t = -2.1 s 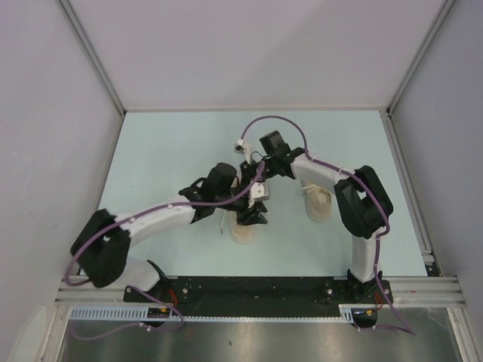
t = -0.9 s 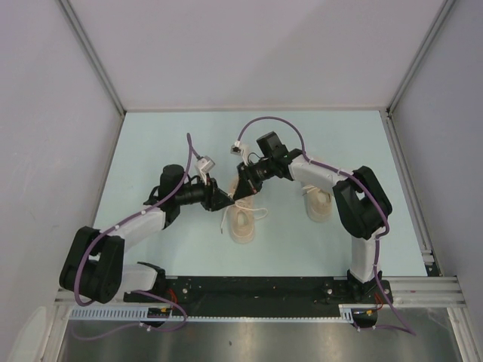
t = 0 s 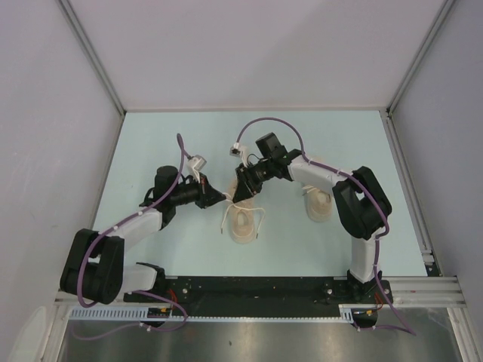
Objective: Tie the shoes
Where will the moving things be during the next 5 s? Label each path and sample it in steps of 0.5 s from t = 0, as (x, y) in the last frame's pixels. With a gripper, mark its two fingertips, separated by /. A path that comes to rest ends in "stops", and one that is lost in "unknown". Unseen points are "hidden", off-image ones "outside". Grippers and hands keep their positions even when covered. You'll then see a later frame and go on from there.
robot's left gripper: (225, 196)/(225, 196) (225, 196)/(225, 196) (225, 197)/(225, 197) (223, 198)/(223, 198) (222, 201)/(222, 201) (216, 186)/(219, 191) (235, 192)/(235, 194) (237, 197)/(237, 199) (239, 199)/(239, 201) (240, 198)/(240, 198) (242, 198)/(242, 198)
robot's right gripper: (234, 201)/(235, 199) (253, 203)/(255, 199) (253, 212)/(255, 208) (253, 205)/(253, 205) (252, 209)/(252, 209) (250, 207)/(250, 207) (248, 207)/(248, 207) (246, 207)/(246, 207) (244, 208)/(244, 208) (243, 210)/(243, 210) (240, 204)/(240, 204)

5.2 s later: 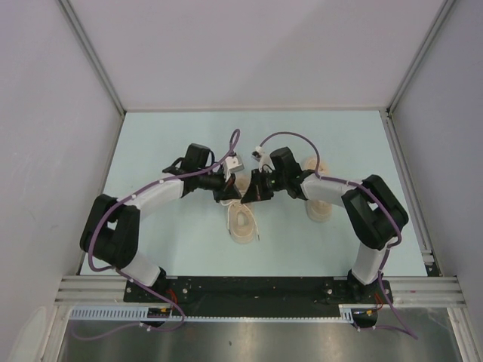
robot's left gripper: (242, 197)/(242, 197) (238, 198)/(238, 198) (232, 187)/(234, 191) (234, 179)/(235, 180) (237, 196)/(238, 197) (240, 196)/(241, 198) (241, 194)/(242, 197) stops

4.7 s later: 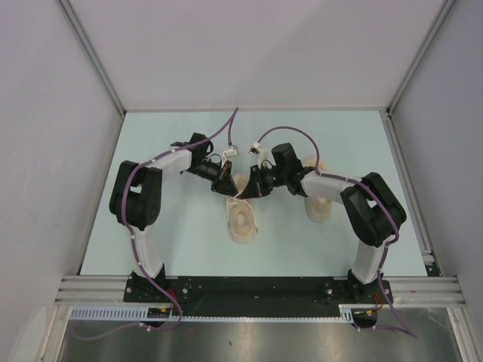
robot's left gripper: (240, 196)/(240, 196) (239, 193)/(239, 193) (239, 193)/(239, 193) (239, 193)/(239, 193) (238, 194)/(238, 194) (238, 193)/(238, 193) (238, 193)/(238, 193) (238, 194)/(238, 194) (235, 196)/(235, 196) (229, 196)/(229, 196) (225, 192)/(225, 192)
robot's right gripper: (241, 197)/(241, 197) (243, 195)/(246, 194) (241, 193)/(245, 191) (230, 197)/(238, 191) (231, 199)/(237, 194) (235, 196)/(235, 196) (240, 195)/(240, 195) (247, 194)/(247, 194) (252, 199)/(252, 199) (255, 202)/(255, 202) (258, 206)/(258, 206)

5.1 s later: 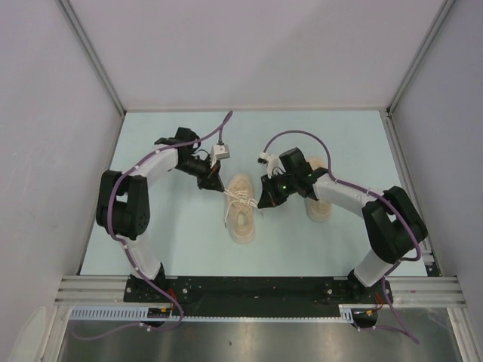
robot's right gripper: (259, 206)/(259, 206) (262, 210)/(262, 210) (267, 216)/(267, 216) (253, 199)/(258, 194) (246, 202)/(250, 197) (246, 207)/(250, 202) (245, 199)/(245, 199) (253, 203)/(253, 203) (257, 203)/(257, 203) (261, 209)/(261, 209) (259, 210)/(261, 208)

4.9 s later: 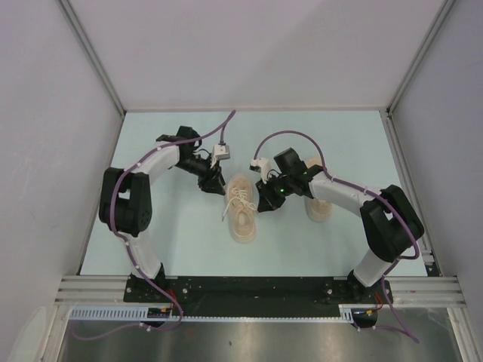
robot's left gripper: (225, 185)/(225, 193) (206, 156)/(217, 171) (169, 157)/(190, 162) (212, 183)/(225, 194) (228, 191)/(233, 194) (232, 187)/(237, 190) (235, 190)/(237, 191) (237, 191)/(237, 191) (233, 185)/(233, 185) (228, 186)/(228, 186) (225, 184)/(225, 184)
robot's right gripper: (259, 210)/(259, 209) (273, 191)/(283, 181) (308, 178)/(325, 175) (279, 204)/(288, 197) (260, 211)/(266, 204) (255, 213)/(261, 205) (252, 212)/(257, 204) (251, 204)/(253, 202) (256, 208)/(256, 208) (259, 210)/(259, 210) (259, 211)/(259, 211)

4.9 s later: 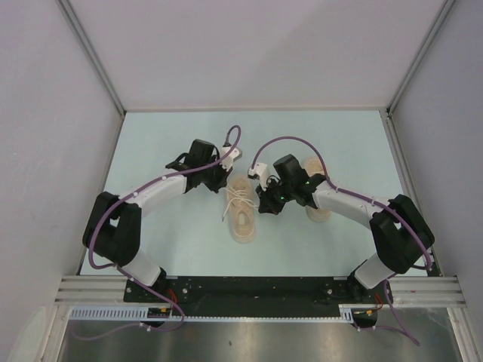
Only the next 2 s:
robot's left gripper: (225, 184)/(225, 184) (224, 184)/(224, 184) (226, 187)/(226, 187) (217, 165)/(232, 178) (175, 149)/(196, 154)
robot's right gripper: (259, 211)/(259, 211) (259, 212)/(259, 212) (258, 212)/(258, 212) (263, 187)/(276, 172) (313, 163)/(332, 157)

